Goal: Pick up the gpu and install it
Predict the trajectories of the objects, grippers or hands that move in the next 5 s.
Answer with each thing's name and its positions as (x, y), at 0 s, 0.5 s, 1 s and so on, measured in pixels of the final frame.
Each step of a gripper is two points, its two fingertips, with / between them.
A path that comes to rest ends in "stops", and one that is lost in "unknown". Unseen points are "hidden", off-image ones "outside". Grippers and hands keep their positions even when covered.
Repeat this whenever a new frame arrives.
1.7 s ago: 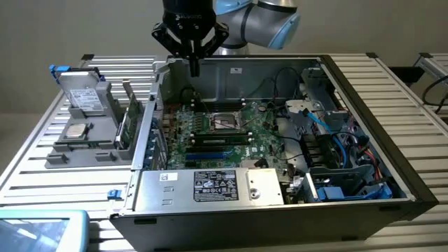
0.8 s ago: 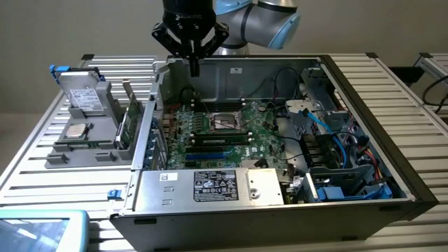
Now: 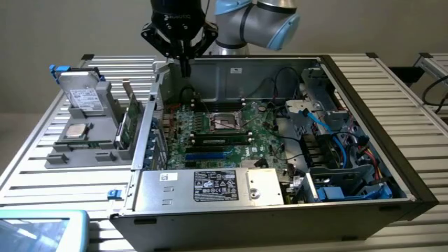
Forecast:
gripper: (188, 74)/(187, 74) (176, 74)/(175, 74) (164, 75)/(163, 75) (152, 76)/(152, 76) (141, 77)/(140, 77) (129, 78)/(128, 78) (118, 81)/(117, 81) (112, 85)/(111, 85) stops

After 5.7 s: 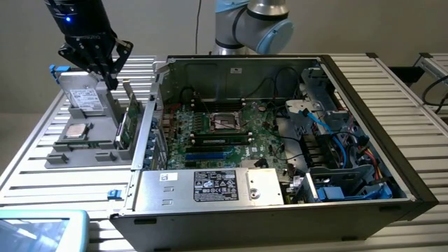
gripper: (114, 87)/(113, 87) (114, 87)/(113, 87) (115, 87)/(112, 87) (120, 86)/(107, 87) (121, 87)/(102, 88) (121, 90)/(102, 91) (122, 94)/(103, 95) (122, 97)/(103, 98) (122, 101)/(103, 101) (123, 104)/(105, 105) (124, 107)/(106, 108)

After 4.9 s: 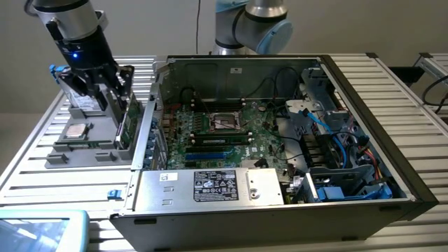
gripper: (124, 107)/(106, 107) (125, 110)/(107, 110) (126, 112)/(109, 112) (127, 113)/(110, 113) (128, 116)/(111, 116) (130, 118)/(113, 118) (131, 120)/(115, 121) (132, 122)/(116, 122) (133, 123)/(117, 124) stops

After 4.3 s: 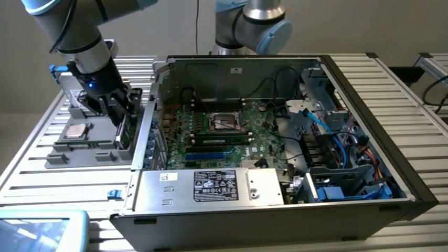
green graphics card: (129, 122) (129, 122) (129, 122) (129, 122) (129, 122) (128, 122) (126, 121) (124, 116) (121, 111) (118, 104) (114, 96)
gripper: (134, 122)/(118, 123) (135, 124)/(119, 124) (135, 124)/(119, 125) (135, 125)/(119, 126) (134, 126)/(120, 126) (131, 126)/(123, 126) (130, 124)/(123, 124) (128, 118)/(120, 118) (125, 111)/(117, 111) (122, 104)/(114, 104) (119, 96)/(110, 97)

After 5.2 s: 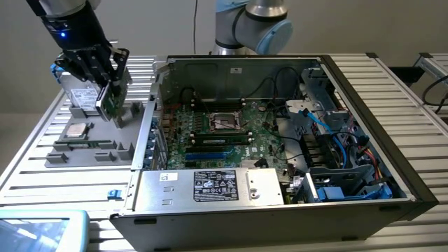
green graphics card: (113, 93) (111, 87) (110, 79) (115, 71) (122, 65) (131, 62) (140, 62) (150, 62) (159, 62) (168, 63) (175, 63)
gripper: (117, 93)/(109, 94) (115, 86)/(106, 86) (114, 77)/(105, 78) (120, 68)/(110, 68) (126, 60)/(116, 60) (136, 58)/(126, 58) (147, 57)/(137, 57) (156, 57)/(146, 57) (165, 57)/(155, 57) (174, 58)/(164, 58) (180, 58)/(170, 58)

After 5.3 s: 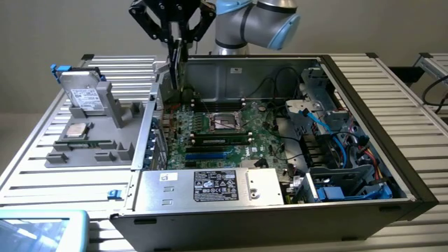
green graphics card: (179, 63) (190, 65) (200, 66) (208, 68) (215, 69) (222, 71) (230, 73) stops
gripper: (184, 58)/(174, 58) (195, 59)/(186, 58) (206, 60)/(196, 59) (215, 60)/(205, 60) (223, 62)/(213, 62) (232, 66)/(222, 65) (233, 69)/(223, 69) stops

